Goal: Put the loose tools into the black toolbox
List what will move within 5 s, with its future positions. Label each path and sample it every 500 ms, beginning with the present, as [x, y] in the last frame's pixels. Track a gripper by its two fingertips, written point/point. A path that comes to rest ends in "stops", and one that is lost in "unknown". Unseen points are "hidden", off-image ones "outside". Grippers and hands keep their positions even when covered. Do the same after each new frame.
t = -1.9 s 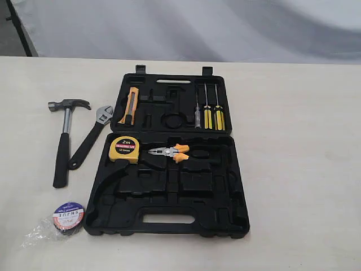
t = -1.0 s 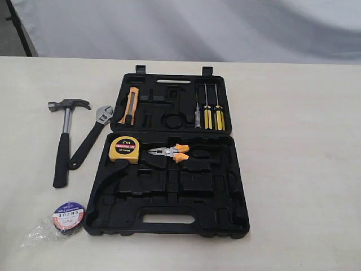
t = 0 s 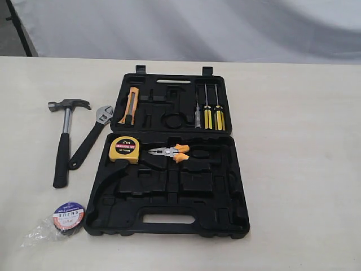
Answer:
wrapped PVC tape roll: [68, 219] [68, 219] [68, 219] [68, 219] [67, 220] [72, 193] [81, 148] [156, 98] [172, 105] [175, 116] [175, 117]
robot's right gripper: outside [203, 138]/[203, 138] [60, 200]/[62, 198] [42, 228]/[77, 188] [47, 237]/[81, 197] [55, 233]/[78, 206] [43, 174]/[70, 147] [146, 96]/[171, 89] [162, 113]/[185, 108] [161, 117]/[184, 113] [159, 117]/[189, 111]

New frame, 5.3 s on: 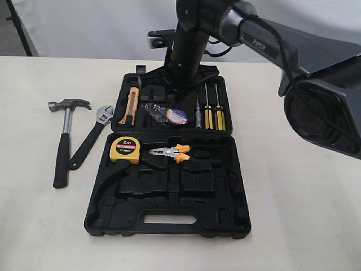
claw hammer: [65, 141] [65, 141] [65, 141] [65, 141] [57, 145] [36, 143] [29, 146] [42, 173] [41, 181] [42, 182] [32, 170]
robot's right gripper: [168, 104]/[176, 103] [169, 121]/[172, 120] [113, 103]/[130, 103] [52, 141]/[77, 135] [46, 162]/[62, 155] [38, 148]/[53, 141] [23, 147]/[36, 140] [42, 194]/[59, 183] [22, 174]/[52, 154] [39, 193]/[49, 183] [21, 173]/[33, 163]

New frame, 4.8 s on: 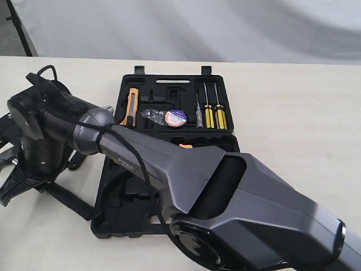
claw hammer: [43, 183] [16, 150] [76, 174] [118, 186] [134, 192] [147, 195] [169, 199] stops
robot's right gripper: [36, 190]/[47, 180] [6, 155]/[18, 146] [73, 182]/[82, 170] [135, 198]/[144, 179] [114, 199]/[123, 184] [124, 166]/[128, 158] [149, 211]/[152, 202] [150, 212]/[157, 186] [147, 178]/[147, 178] [144, 211]/[144, 211] [143, 199]/[144, 199]

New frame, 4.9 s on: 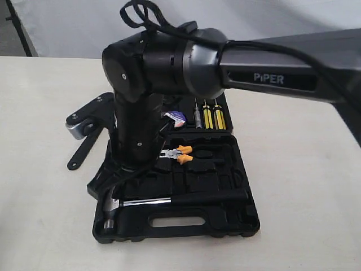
adjustable wrench: [91, 137] [91, 137] [91, 137] [85, 138] [78, 138] [63, 147] [24, 179] stops
robot's right gripper: [135, 185]/[136, 185] [142, 195]/[143, 195] [101, 140]/[101, 140] [65, 135]/[82, 130] [71, 152]/[95, 147] [66, 162]/[66, 162] [40, 158]/[50, 154] [31, 205]/[47, 183] [30, 201]/[46, 175] [36, 199]/[47, 181] [27, 179]/[37, 166]

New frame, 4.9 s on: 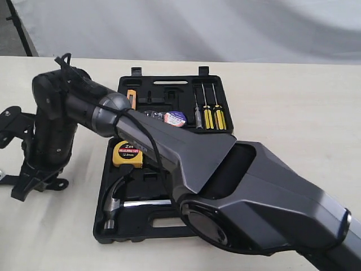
adjustable wrench: [24, 180] [29, 172] [96, 175] [96, 176] [96, 182] [141, 136] [162, 151] [178, 181] [187, 200] [185, 204] [183, 207]
robot's right gripper: [36, 190]/[45, 177] [43, 175]/[53, 162] [114, 178]/[118, 165] [101, 173]/[110, 145] [96, 184]/[96, 172] [113, 138]/[119, 128] [170, 204]/[175, 197] [175, 212]/[180, 206] [173, 207]/[178, 201] [164, 196]/[176, 182] [185, 203]/[197, 180]

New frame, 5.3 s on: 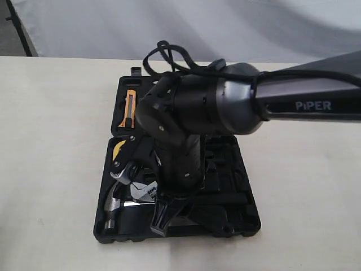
adjustable wrench: [182, 208] [182, 206] [182, 206] [190, 201] [195, 198] [195, 198] [195, 195] [195, 181] [196, 169] stops
robot's right gripper: [181, 214]/[192, 187] [182, 211]/[194, 185] [181, 218]/[195, 191] [194, 190]/[201, 178] [195, 159]/[195, 159] [180, 200]/[193, 185] [178, 196]/[191, 183] [179, 172]/[187, 163] [182, 169]/[188, 159] [176, 173]/[189, 154] [180, 172]/[197, 156]

